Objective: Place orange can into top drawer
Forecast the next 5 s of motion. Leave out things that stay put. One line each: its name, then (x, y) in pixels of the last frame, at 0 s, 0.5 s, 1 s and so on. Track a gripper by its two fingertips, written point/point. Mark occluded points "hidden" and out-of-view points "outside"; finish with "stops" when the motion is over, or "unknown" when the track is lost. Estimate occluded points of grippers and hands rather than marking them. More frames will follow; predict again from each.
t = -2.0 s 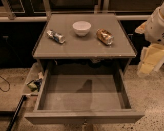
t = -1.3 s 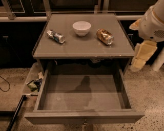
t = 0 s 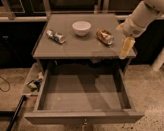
robot gripper: (122, 58)/(116, 28) (119, 56)/(119, 29) (117, 53)/(122, 30) (115, 51)/(123, 30) (111, 49)/(119, 29) (107, 47)/(116, 28) (103, 46)/(115, 27) (100, 46)/(111, 29) (99, 45)/(107, 32) (100, 44)/(106, 33) (101, 42)/(105, 34)

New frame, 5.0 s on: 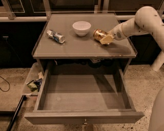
orange can: (102, 37) (103, 37) (105, 35) (109, 32) (114, 36) (119, 42) (123, 50) (123, 58) (120, 64) (118, 68) (114, 72)
robot gripper: (101, 42)/(105, 34) (101, 41)/(106, 34) (104, 40)/(109, 32) (109, 38)/(113, 29) (114, 42)/(118, 31) (120, 49)/(124, 36) (124, 57)/(127, 43) (124, 65)/(126, 52) (121, 71)/(124, 58) (118, 75)/(121, 62) (114, 79)/(117, 67)

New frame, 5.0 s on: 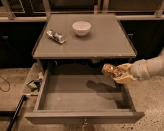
orange can: (114, 72) (104, 80) (100, 82) (96, 82) (92, 83) (89, 83) (89, 83) (89, 85) (89, 86) stops
robot gripper: (114, 79)/(117, 67) (105, 88)/(108, 75) (100, 89)/(103, 77) (96, 90)/(99, 78) (92, 90)/(95, 78) (89, 90)/(92, 78) (89, 90)/(92, 78) (90, 93)/(93, 78) (95, 96)/(98, 72) (101, 96)/(104, 66) (112, 89)/(113, 57)

